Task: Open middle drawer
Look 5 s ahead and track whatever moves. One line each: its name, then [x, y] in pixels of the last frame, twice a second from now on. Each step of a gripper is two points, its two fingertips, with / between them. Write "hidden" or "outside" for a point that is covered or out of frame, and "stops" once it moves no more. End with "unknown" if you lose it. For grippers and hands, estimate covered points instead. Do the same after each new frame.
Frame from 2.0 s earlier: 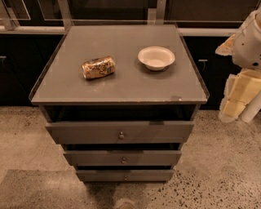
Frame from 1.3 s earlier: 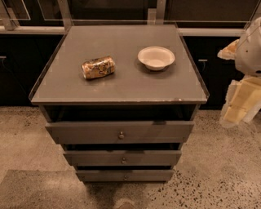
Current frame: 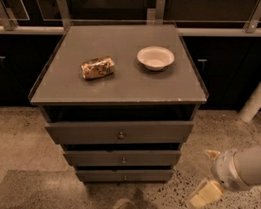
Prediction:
robot gripper: [205, 151]/[190, 205] [207, 154]/[192, 207] [202, 154]/[186, 204] [194, 151]/[178, 199] [185, 148]/[169, 193] [185, 152]/[166, 197] [176, 156]/[157, 199] [174, 158]/[154, 199] [172, 159]/[152, 200] [169, 155]/[148, 193] [164, 150]/[143, 186]

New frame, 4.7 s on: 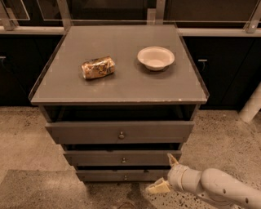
robot gripper: [168, 153]/[146, 191] [163, 149]/[141, 183] [160, 144]/[138, 174] [157, 142]/[136, 172] [153, 143]/[134, 175] [154, 143]/[133, 177] [153, 143]/[133, 176] [152, 143]/[134, 176] [152, 145]/[134, 180] [153, 148]/[135, 182] [155, 150]/[137, 184]

